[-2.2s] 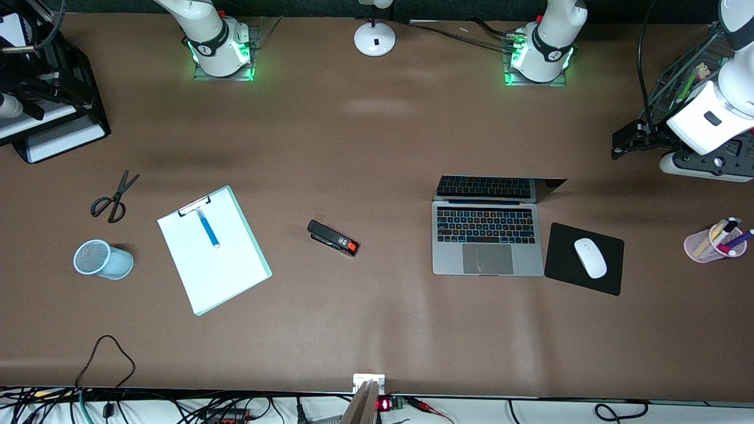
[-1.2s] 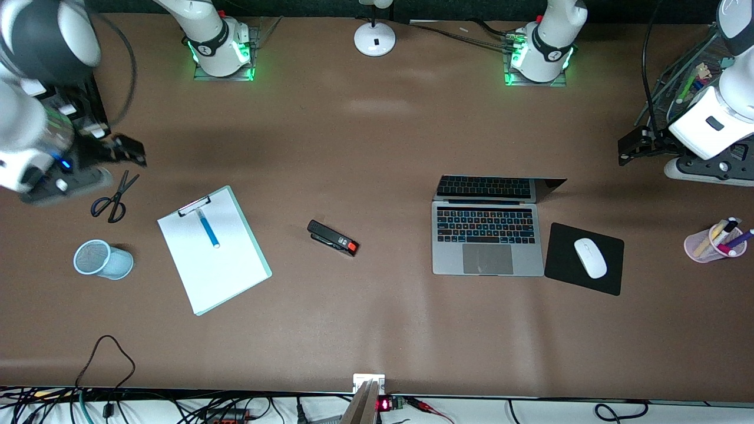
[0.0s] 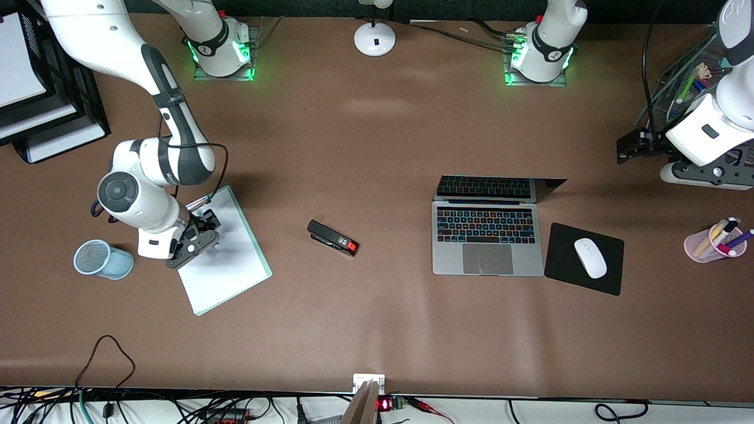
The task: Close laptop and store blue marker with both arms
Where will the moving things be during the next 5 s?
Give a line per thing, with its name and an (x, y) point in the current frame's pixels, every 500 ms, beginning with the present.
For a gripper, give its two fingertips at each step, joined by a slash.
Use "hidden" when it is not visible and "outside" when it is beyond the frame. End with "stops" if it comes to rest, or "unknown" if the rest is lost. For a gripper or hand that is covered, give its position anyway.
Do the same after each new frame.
blue marker: (207, 227) hidden hidden hidden (181, 231) (122, 239) (79, 241) (78, 250) (87, 252) (92, 256) (98, 261)
robot's left gripper: (619, 160)/(667, 164) (620, 156)/(655, 159) (599, 143)/(601, 143) (558, 135)/(559, 135) (523, 137)/(523, 137) (508, 155)/(509, 155) (510, 184)/(511, 184) (504, 208)/(504, 208) (502, 225)/(502, 225) (505, 237)/(506, 237) (500, 251)/(500, 251)
robot's right gripper: (193, 248)/(213, 234) (203, 250)/(217, 239) (207, 248)/(218, 241) (211, 246)/(217, 242) (186, 247)/(191, 243) (136, 243)/(141, 237) (87, 244)/(92, 237) (86, 254)/(91, 247) (91, 254)/(95, 248) (85, 261)/(98, 239) (60, 254)/(78, 220)

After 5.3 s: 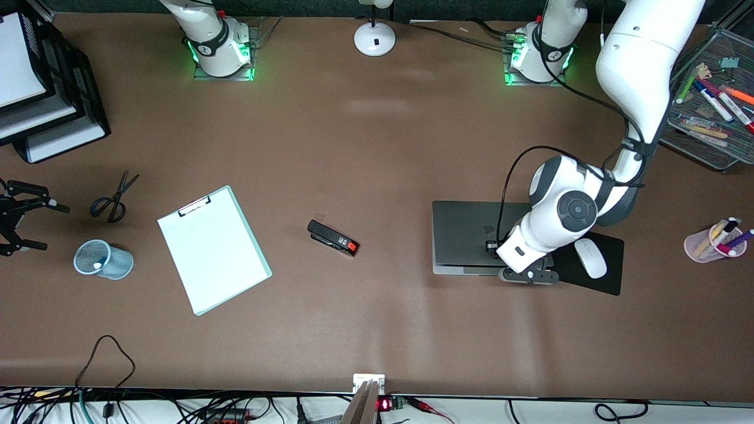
robot's left gripper: (497, 257)/(497, 257) (487, 264)/(488, 264) (487, 266)/(487, 266) (487, 266)/(487, 266) (505, 258)/(506, 259) (540, 221)/(541, 221) (561, 193)/(589, 195) (612, 170)/(661, 173) (620, 155)/(668, 159) stops
robot's right gripper: (48, 245)/(69, 211) (51, 218)/(78, 189) (66, 182)/(102, 162) (76, 153)/(118, 143) (73, 123)/(116, 122) (63, 106)/(110, 109) (48, 112)/(97, 113) (42, 127)/(92, 127) stops

